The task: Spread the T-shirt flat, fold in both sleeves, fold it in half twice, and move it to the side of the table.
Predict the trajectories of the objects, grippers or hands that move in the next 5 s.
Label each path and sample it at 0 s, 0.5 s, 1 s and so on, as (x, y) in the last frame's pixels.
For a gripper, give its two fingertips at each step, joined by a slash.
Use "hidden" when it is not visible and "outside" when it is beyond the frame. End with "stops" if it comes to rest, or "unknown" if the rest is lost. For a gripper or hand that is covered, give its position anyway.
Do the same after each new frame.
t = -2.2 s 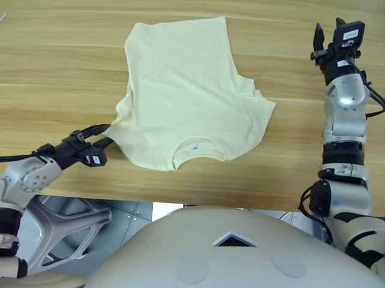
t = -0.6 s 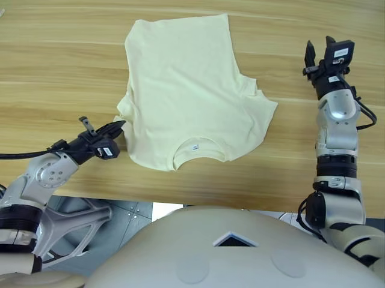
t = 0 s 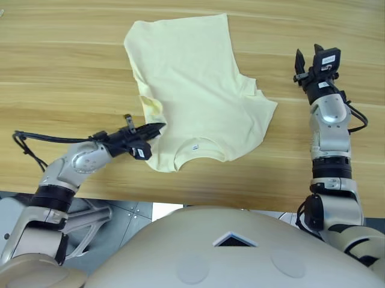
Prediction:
pale yellow T-shirt: (195, 94) (198, 97) (197, 115) (196, 127) (196, 127) (197, 118) (201, 111) (207, 108) stops
left gripper: (166, 124)/(164, 127) (176, 124)/(174, 127) (177, 139)/(177, 152) (186, 138)/(189, 153) (158, 102)/(168, 113) (146, 70)/(159, 81) (155, 50)/(166, 64) (161, 35)/(169, 51) (141, 0)/(162, 6) (131, 47)/(148, 52) (125, 43)/(142, 48)
right gripper: (298, 49)/(315, 44) (291, 49)/(309, 44) (284, 52)/(301, 48) (277, 55)/(292, 50) (275, 56)/(291, 51) (269, 52)/(285, 47) (259, 48)/(275, 42) (248, 47)/(263, 40) (280, 66)/(298, 55) (288, 143)/(296, 131) (283, 142)/(289, 130)

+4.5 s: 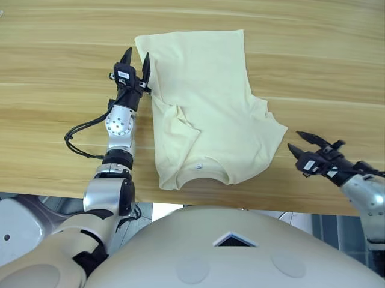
pale yellow T-shirt: (206, 109) (206, 109) (206, 109) (206, 109) (205, 108) (202, 108) (200, 108) (199, 108) stops
left gripper: (131, 47)/(148, 52) (125, 43)/(142, 48) (119, 40)/(137, 43) (116, 38)/(134, 41) (119, 42)/(137, 45) (131, 47)/(148, 51) (142, 46)/(159, 52) (136, 44)/(153, 52) (130, 58)/(146, 69) (139, 89)/(150, 103) (152, 114)/(158, 129)
right gripper: (288, 143)/(296, 131) (283, 142)/(289, 130) (279, 140)/(282, 129) (277, 135)/(278, 127) (272, 128)/(270, 124) (249, 131)/(247, 128) (232, 141)/(231, 134) (227, 145)/(229, 132) (233, 135)/(238, 126) (258, 118)/(265, 109) (259, 123)/(265, 113)

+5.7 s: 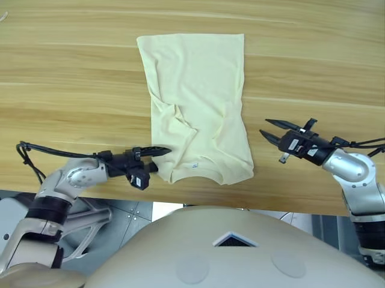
left gripper: (172, 150)/(170, 166) (170, 148)/(168, 163) (168, 150)/(166, 164) (173, 145)/(170, 159) (173, 141)/(170, 155) (168, 141)/(166, 156) (167, 141)/(165, 156) (166, 148)/(163, 158) (163, 158)/(162, 161) (168, 159)/(167, 163) (168, 143)/(168, 146)
right gripper: (259, 130)/(265, 119) (261, 140)/(265, 131) (261, 151)/(262, 143) (254, 161)/(253, 153) (244, 167)/(241, 158) (245, 158)/(243, 149) (245, 158)/(244, 150) (239, 165)/(236, 159) (240, 162)/(238, 159) (244, 156)/(242, 153) (245, 132)/(244, 129)

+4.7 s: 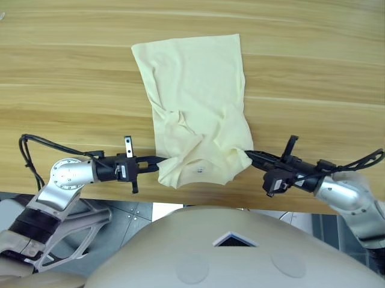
pale yellow T-shirt: (197, 108) (196, 101) (195, 94) (192, 86) (190, 77) (186, 78) (180, 79) (181, 79) (173, 77) stops
left gripper: (170, 160)/(169, 163) (167, 132)/(167, 135) (164, 105)/(165, 107) (152, 74)/(153, 76) (147, 68)/(149, 65) (129, 67)/(133, 57) (91, 53)/(91, 38) (144, 52)/(164, 48) (139, 61)/(156, 53) (123, 35)/(143, 26) (112, 22)/(134, 12)
right gripper: (245, 154)/(244, 151) (244, 118)/(244, 114) (242, 81)/(244, 77) (232, 44)/(234, 41) (232, 38)/(236, 34) (240, 35)/(257, 27) (243, 32)/(263, 23) (230, 43)/(251, 34) (235, 50)/(256, 41) (229, 55)/(249, 47) (225, 58)/(244, 49)

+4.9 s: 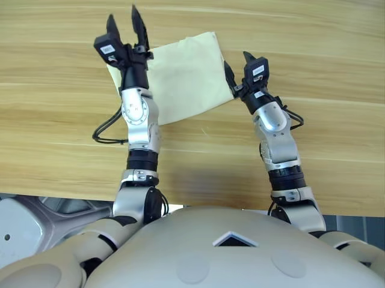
pale yellow T-shirt: (173, 78) (174, 79) (173, 80) (171, 80) (174, 81) (186, 82) (186, 82) (186, 89) (218, 100) (224, 102) (233, 98)
left gripper: (111, 14)/(134, 4) (118, 52)/(135, 45) (123, 72)/(137, 66) (123, 60)/(139, 55) (127, 51)/(143, 46) (113, 0)/(138, 0) (104, 7)/(123, 0) (119, 0)/(138, 0) (105, 0)/(127, 0) (95, 8)/(114, 1) (115, 2)/(135, 0)
right gripper: (224, 60)/(244, 51) (226, 51)/(246, 42) (224, 50)/(244, 40) (219, 58)/(238, 49) (218, 58)/(238, 48) (211, 50)/(231, 40) (190, 65)/(206, 61) (175, 109)/(189, 97) (240, 115)/(256, 104) (226, 103)/(245, 89) (211, 122)/(227, 111)

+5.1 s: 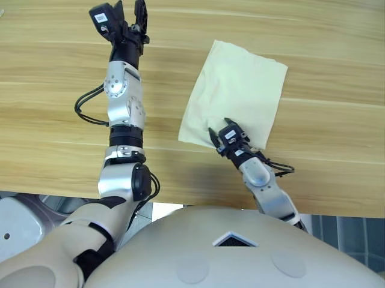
pale yellow T-shirt: (235, 97) (250, 95) (250, 96) (250, 96) (250, 97) (250, 97) (250, 96) (248, 95) (247, 95) (250, 96) (251, 96)
left gripper: (120, 0)/(141, 0) (112, 9)/(132, 4) (142, 49)/(151, 52) (173, 88)/(171, 101) (194, 106)/(190, 121) (213, 119)/(209, 133) (223, 124)/(220, 138) (219, 117)/(217, 132) (212, 113)/(210, 129) stops
right gripper: (209, 127)/(224, 118) (230, 130)/(247, 120) (256, 113)/(272, 99) (282, 96)/(297, 79) (285, 86)/(300, 66) (282, 76)/(296, 56) (279, 75)/(293, 55) (278, 84)/(292, 66) (280, 118)/(290, 101) (295, 127)/(304, 112) (298, 131)/(307, 116)

